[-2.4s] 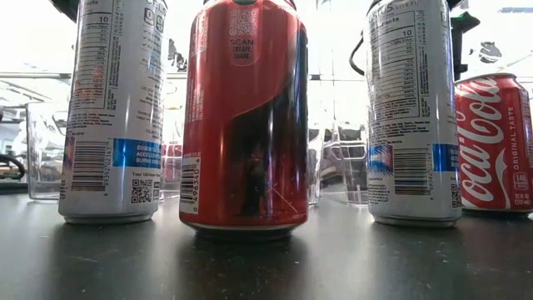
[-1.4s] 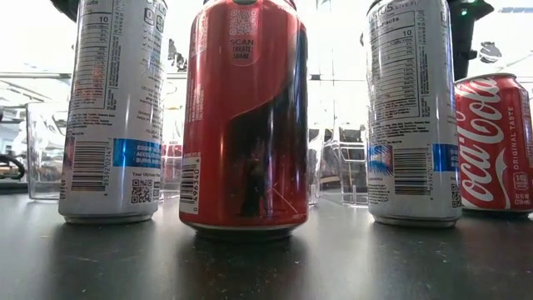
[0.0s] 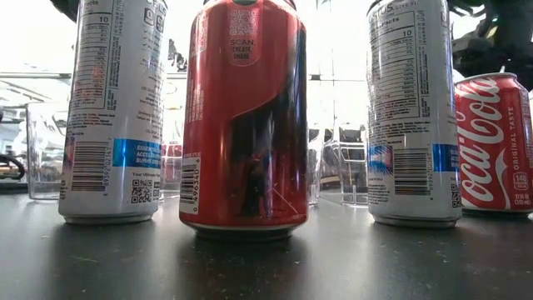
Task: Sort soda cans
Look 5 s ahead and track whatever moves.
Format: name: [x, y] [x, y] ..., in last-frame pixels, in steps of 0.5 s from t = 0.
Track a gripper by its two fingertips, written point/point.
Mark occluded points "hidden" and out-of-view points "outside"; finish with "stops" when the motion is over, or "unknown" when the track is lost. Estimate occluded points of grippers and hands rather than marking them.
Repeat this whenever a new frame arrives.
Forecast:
red soda can: hidden hidden hidden hidden hidden hidden hidden [489, 52] [422, 94] [356, 136] [350, 144]
robot's right gripper: [477, 115]/[504, 119] [473, 112]/[506, 116] [493, 97]/outside outside outside outside outside [463, 43]/[506, 53] [394, 56]/[426, 64] [334, 114]/[363, 118] [320, 149]/[349, 152]

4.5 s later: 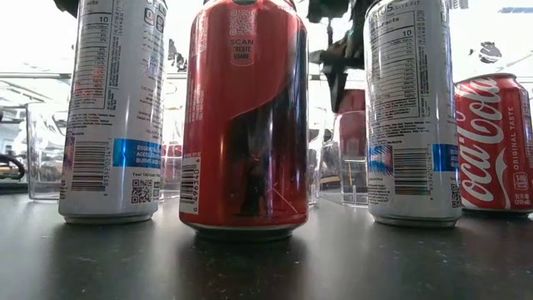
red soda can: [356, 136] [350, 144] [343, 153] [340, 158] stops
robot's left gripper: [147, 51]/[148, 48] [147, 51]/[148, 48] [147, 51]/[148, 48] [148, 49]/[149, 47] [148, 46]/[148, 43] [135, 42]/[135, 41] [132, 29]/[133, 29] [14, 8]/[15, 7] outside outside outside
robot's right gripper: [334, 114]/[363, 118] [320, 149]/[349, 152] [318, 147]/[351, 150] [322, 102]/[355, 112] [356, 56]/[394, 72] [408, 32]/[446, 52] [450, 21]/[478, 42] [478, 14]/[495, 36] [465, 11]/[481, 32] stops

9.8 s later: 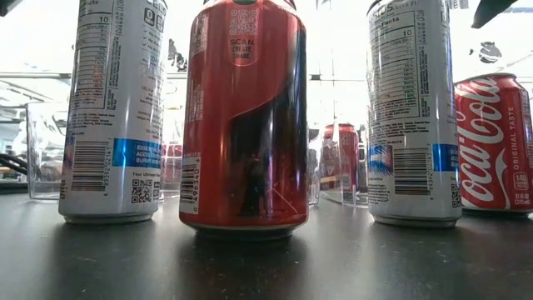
robot's left gripper: outside outside outside outside outside [48, 18]/outside [119, 86]/[117, 76] [145, 116]/[139, 114] [144, 124]/[137, 122] [142, 128]/[136, 127] [138, 131]/[131, 131]
robot's right gripper: [461, 0]/[477, 29] outside/[476, 28] outside/[475, 28] outside/[475, 28] outside/[475, 28] outside/[473, 28] [432, 1]/[469, 31] stops

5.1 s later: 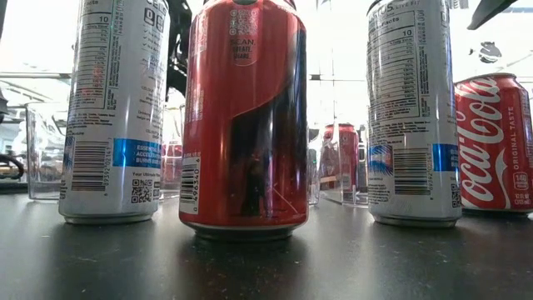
robot's left gripper: [138, 131]/[131, 131] [137, 131]/[130, 131] [129, 126]/[116, 124] [139, 84]/[140, 79] [115, 27]/[133, 1] [119, 9]/outside [121, 8]/outside [121, 9]/outside [126, 8]/outside [131, 6]/outside [128, 31]/[116, 1]
robot's right gripper: outside/[471, 31] outside/[471, 30] outside/[471, 30] outside/[471, 30] [479, 3]/[519, 34] [484, 53]/[527, 76] [458, 110]/[507, 126] [447, 121]/[490, 132] [474, 30]/[520, 44] [395, 18]/[428, 32] [390, 73]/[420, 78]

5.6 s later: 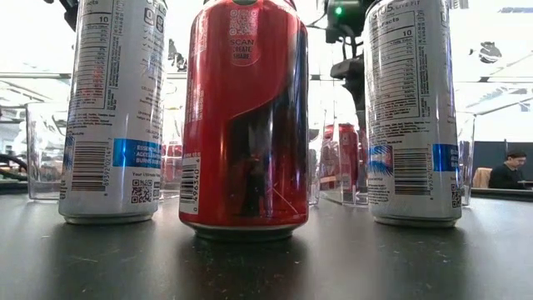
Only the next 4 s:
robot's left gripper: [121, 34]/outside [120, 34]/outside [122, 31]/outside [124, 29]/outside [124, 30]/outside [140, 19]/outside [149, 21]/outside [143, 12]/outside [150, 6]/outside
robot's right gripper: [363, 128]/[390, 133] [363, 135]/[389, 141] [359, 144]/[389, 151] [357, 133]/[388, 143] [369, 72]/[401, 92] [417, 45]/[464, 74] outside outside outside

